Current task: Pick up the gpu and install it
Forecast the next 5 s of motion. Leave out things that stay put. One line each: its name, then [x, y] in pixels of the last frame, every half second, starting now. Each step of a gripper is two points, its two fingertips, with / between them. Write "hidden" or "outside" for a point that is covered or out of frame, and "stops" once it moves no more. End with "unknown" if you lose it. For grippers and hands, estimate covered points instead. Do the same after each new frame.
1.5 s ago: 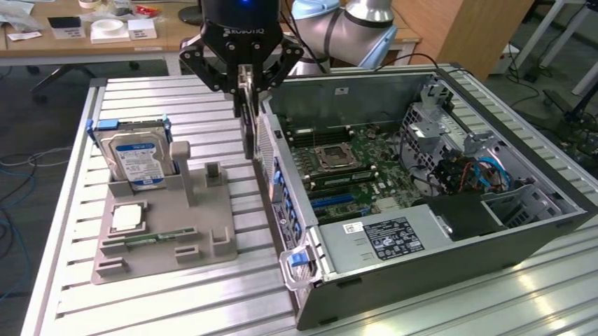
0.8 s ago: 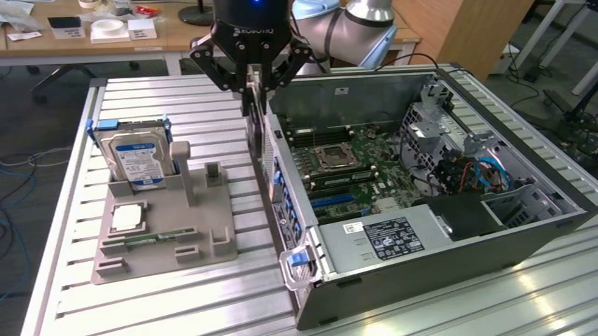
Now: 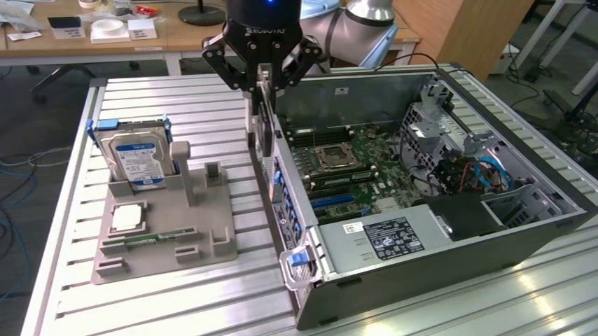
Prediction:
black graphics card: [264, 112] [270, 112] [276, 111] [282, 111] [288, 110] [294, 109] [299, 109] [304, 108] [305, 108] stops
gripper: [267, 111]/[255, 112] [273, 110]/[260, 111] [278, 110]/[265, 110] [283, 109]/[271, 110] [289, 108]/[277, 109] [294, 108]/[282, 108] [300, 107]/[288, 108] [305, 107]/[293, 107] stops

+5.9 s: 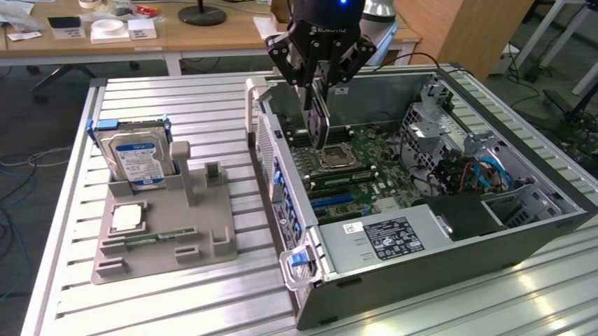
black graphics card: [317, 107] [322, 107] [327, 106] [328, 106] [329, 106] [332, 105] [336, 105] [339, 105] [343, 105] [346, 104] [348, 104]
gripper: [317, 105]/[306, 106] [323, 105]/[312, 105] [328, 104]/[317, 105] [328, 104]/[317, 105] [329, 104]/[317, 105] [332, 104]/[321, 105] [337, 103]/[325, 104] [341, 103]/[330, 104] [345, 103]/[333, 103] [348, 102]/[337, 103] [350, 102]/[339, 103]

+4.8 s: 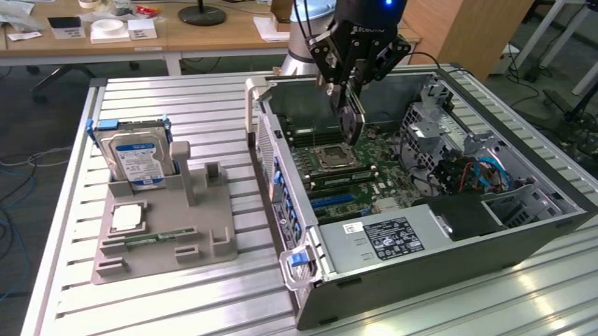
black graphics card: [348, 104] [350, 104] [352, 103] [354, 103] [354, 103] [355, 103] [357, 103] [361, 102] [365, 101] [369, 101] [373, 101]
gripper: [349, 102]/[338, 103] [351, 102]/[340, 103] [353, 102]/[342, 102] [356, 102]/[345, 102] [357, 102]/[346, 102] [357, 102]/[346, 102] [359, 101]/[348, 102] [363, 101]/[352, 102] [367, 100]/[357, 101] [372, 100]/[361, 101] [376, 100]/[366, 100]

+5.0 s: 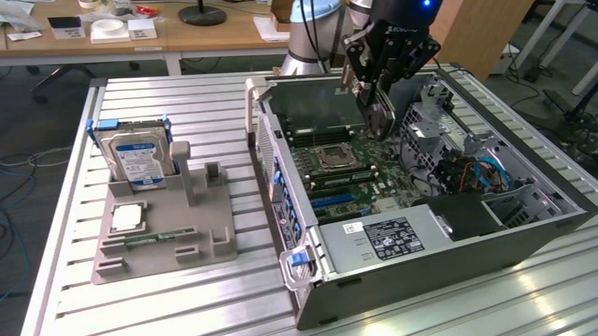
black graphics card: [373, 101] [373, 101] [374, 100] [376, 100] [379, 100] [383, 99] [387, 99] [390, 98] stops
gripper: [376, 100]/[366, 100] [378, 100]/[367, 100] [378, 100]/[367, 100] [379, 99]/[369, 100] [383, 99]/[373, 100] [388, 99]/[377, 99] [391, 98]/[381, 99] [394, 98]/[384, 98] stops

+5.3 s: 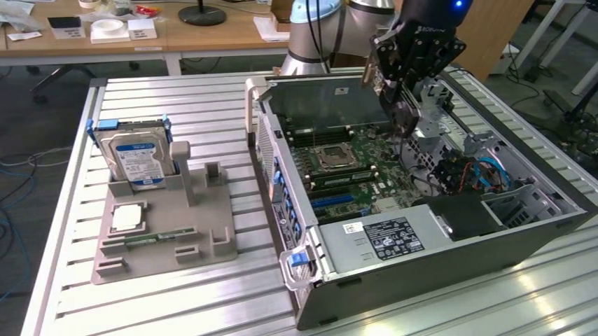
black graphics card: [395, 97] [399, 97] [403, 96] [407, 96] [410, 96] [413, 95] [415, 95] stops
gripper: [400, 97]/[390, 98] [405, 97]/[395, 97] [409, 96]/[399, 97] [413, 96]/[403, 97] [417, 96]/[407, 96] [420, 95]/[410, 96] [422, 95]/[413, 96] stops

